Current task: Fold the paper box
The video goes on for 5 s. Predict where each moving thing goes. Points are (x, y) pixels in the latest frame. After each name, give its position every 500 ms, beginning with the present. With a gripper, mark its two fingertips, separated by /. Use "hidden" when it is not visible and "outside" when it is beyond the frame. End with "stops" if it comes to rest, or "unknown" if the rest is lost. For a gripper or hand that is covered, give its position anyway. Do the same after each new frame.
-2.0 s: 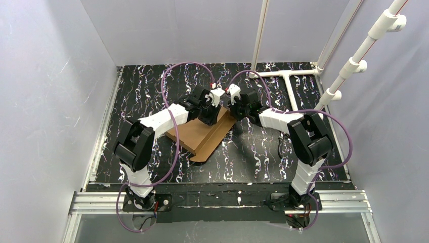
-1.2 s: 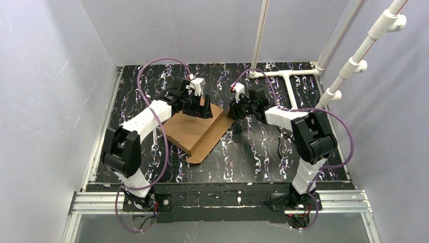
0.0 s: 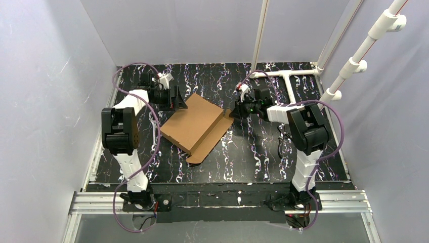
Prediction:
brown cardboard box: (197, 127) (198, 128) (191, 132) (191, 132) (195, 130) (197, 129) (198, 128) (198, 128) (198, 128) (201, 126) (210, 122)
robot's left gripper: (175, 110)/(187, 107) (183, 107)/(195, 107) (159, 108)/(175, 104) (152, 146)/(156, 143) (164, 131)/(167, 130) (167, 108)/(174, 106) (184, 137)/(197, 138) (202, 155)/(215, 169) (186, 140)/(187, 140) (194, 140)/(195, 139) (199, 135)/(202, 134)
robot's right gripper: (230, 114)/(231, 113) (230, 120)/(230, 120) (231, 130)/(234, 125) (224, 116)/(224, 116) (225, 129)/(225, 129) (226, 142)/(227, 140) (224, 133)/(221, 122) (222, 133)/(219, 122) (231, 112)/(232, 110) (233, 112)/(233, 112) (244, 118)/(247, 115)

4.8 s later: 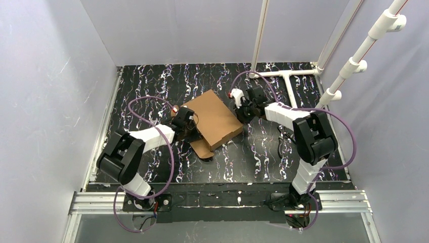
robot's left gripper: (201, 137)/(202, 137) (187, 128)/(202, 128) (192, 135)/(205, 149) (197, 145)/(208, 163) (204, 145)/(212, 158) (211, 150)/(214, 155) (214, 150)/(215, 150) stops
robot's right gripper: (237, 121)/(238, 121) (241, 122)/(245, 107) (235, 141)/(230, 124) (236, 136)/(234, 123) (241, 132)/(240, 121) stops

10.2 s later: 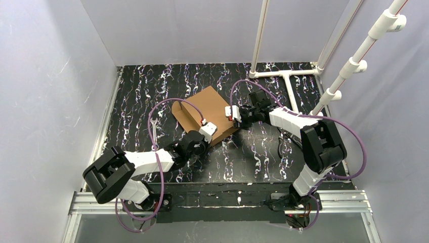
robot's left gripper: (209, 144)/(210, 145) (208, 143)/(209, 144) (208, 142)/(209, 143) (210, 143)/(210, 143) (210, 143)/(210, 144) (209, 144)/(209, 144) (207, 146)/(208, 147) (206, 148)/(206, 149) stops

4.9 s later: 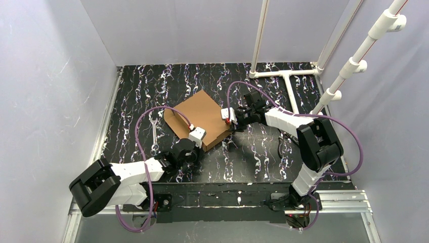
robot's left gripper: (203, 151)/(204, 151) (204, 150)/(205, 150) (203, 146)/(204, 147) (206, 147)/(206, 148) (208, 150)/(209, 150) (207, 150)/(208, 150) (204, 147)/(205, 148) (206, 148)/(207, 149) (205, 147)/(205, 147) (205, 144)/(206, 145) (206, 141)/(207, 142)

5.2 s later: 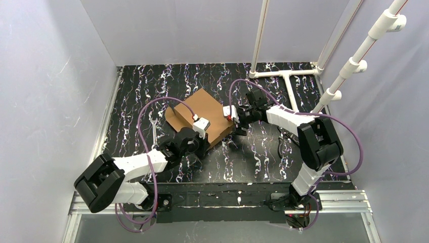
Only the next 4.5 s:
brown cardboard box: (199, 119) (208, 121) (208, 121) (209, 121) (210, 121) (211, 120) (213, 120) (216, 118) stops
robot's left gripper: (209, 143)/(210, 144) (197, 137)/(211, 144) (194, 149)/(206, 155) (205, 148)/(209, 150) (214, 146)/(218, 147) (208, 144)/(208, 144) (213, 140)/(214, 141) (226, 137)/(227, 137) (205, 140)/(218, 145) (208, 147)/(220, 154)
robot's right gripper: (230, 135)/(228, 121) (238, 138)/(236, 124) (238, 126)/(239, 118) (239, 120)/(240, 118) (240, 117)/(243, 112) (242, 123)/(245, 116) (247, 122)/(248, 118) (252, 123)/(253, 119) (249, 138)/(247, 128) (249, 139)/(245, 127)

